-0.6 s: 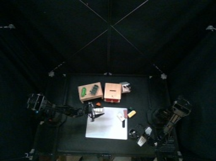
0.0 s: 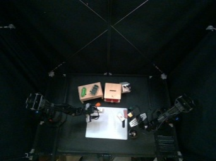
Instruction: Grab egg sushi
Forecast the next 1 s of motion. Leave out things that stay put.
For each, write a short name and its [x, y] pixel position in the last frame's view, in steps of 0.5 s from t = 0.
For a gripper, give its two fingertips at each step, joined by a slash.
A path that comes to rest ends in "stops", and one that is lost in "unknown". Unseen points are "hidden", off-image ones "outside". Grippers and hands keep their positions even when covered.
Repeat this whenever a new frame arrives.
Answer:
right gripper: [130, 125]/[140, 118] [129, 118]/[136, 114] [127, 115]/[132, 113]

